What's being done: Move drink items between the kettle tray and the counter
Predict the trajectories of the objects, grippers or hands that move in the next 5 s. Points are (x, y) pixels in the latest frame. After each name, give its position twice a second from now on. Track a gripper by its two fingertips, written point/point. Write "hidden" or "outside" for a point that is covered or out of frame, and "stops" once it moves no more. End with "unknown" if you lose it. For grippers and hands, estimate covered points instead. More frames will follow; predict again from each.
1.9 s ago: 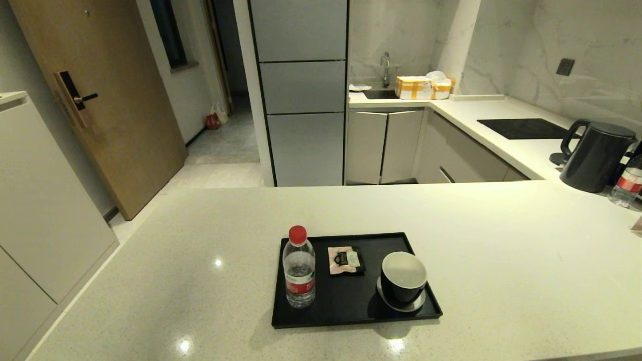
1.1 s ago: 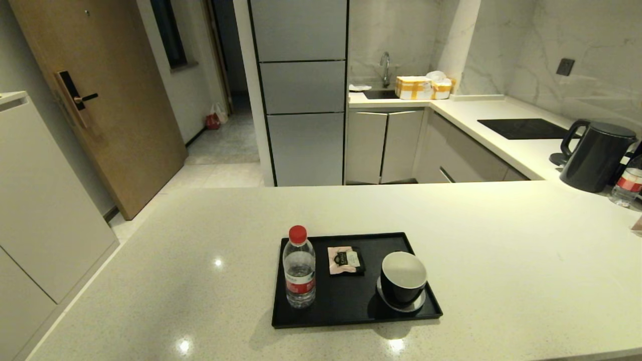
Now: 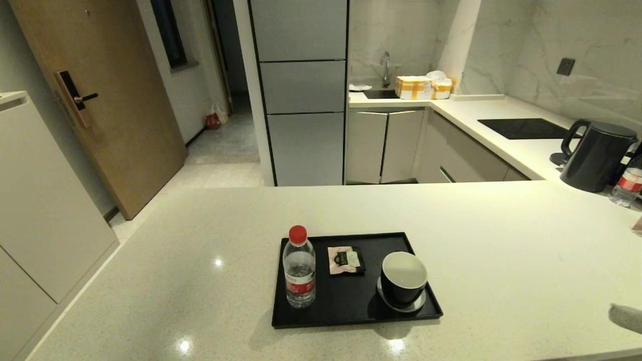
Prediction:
robot's right gripper: (603, 309)/(604, 309) (505, 304)/(506, 304) (447, 303)/(448, 302) (428, 293)/(428, 293) (423, 309)/(434, 301) (414, 299)/(435, 283) (407, 321)/(430, 294) (398, 306)/(422, 280) (389, 297)/(414, 271) (381, 294)/(407, 269) (378, 291)/(403, 267)

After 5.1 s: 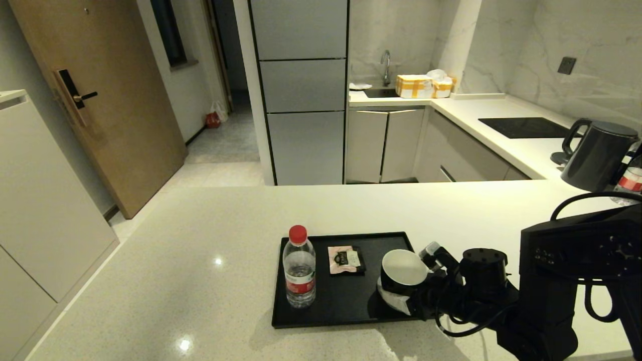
black cup with white interior: (403, 277) (403, 273) (408, 268) (423, 258) (458, 242) (471, 248) (475, 251) stops
robot's right gripper: (377, 290)/(403, 266) (379, 285)/(402, 264) (380, 285)/(402, 266) (390, 268)/(414, 251) (428, 248)/(457, 238) (447, 250)/(477, 245) (446, 254)/(475, 249) stops

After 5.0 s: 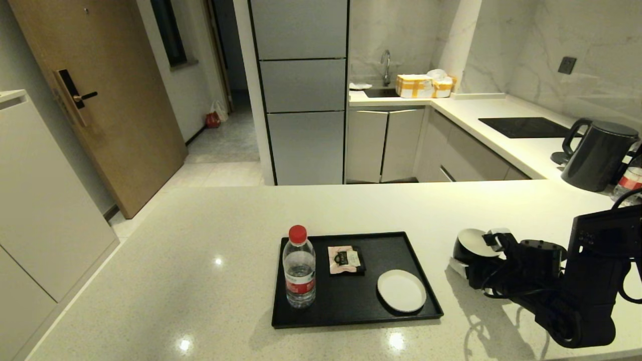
robot's right gripper: (447, 256)/(476, 251) (447, 255)/(476, 251) (445, 256)/(477, 250) (444, 256)/(478, 250) (444, 258)/(480, 253) (450, 264)/(487, 260) (460, 275)/(500, 272) (487, 276)/(518, 274) (544, 233)/(546, 233) outside outside

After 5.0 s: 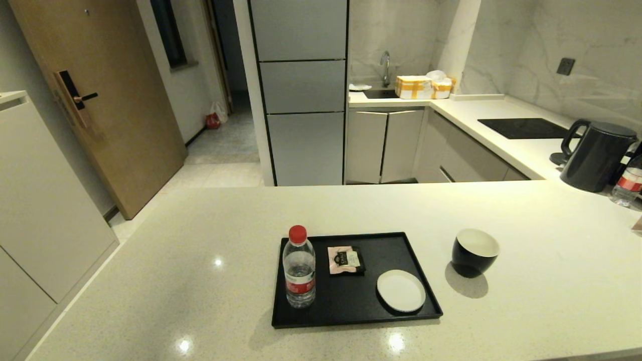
robot's right gripper: outside outside (546, 274)/(547, 274) (442, 242)/(443, 242) (421, 223)/(422, 223) (419, 214)/(420, 214) (425, 197)/(426, 197) (411, 197)/(412, 198) (409, 200)/(410, 201) (411, 197)/(412, 197) (420, 189)/(420, 190)

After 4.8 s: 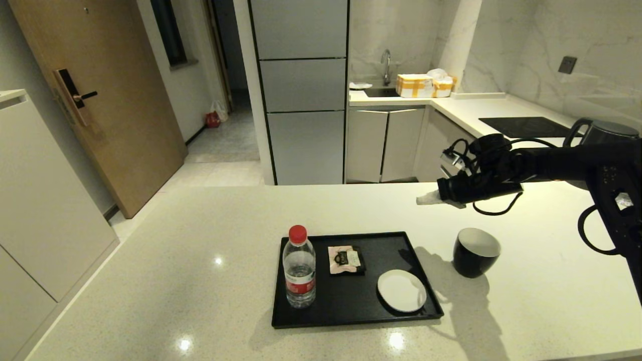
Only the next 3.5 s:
robot's right gripper: (415, 194)/(415, 195) (444, 160)/(445, 160) (557, 90)/(558, 91) outside outside outside outside outside

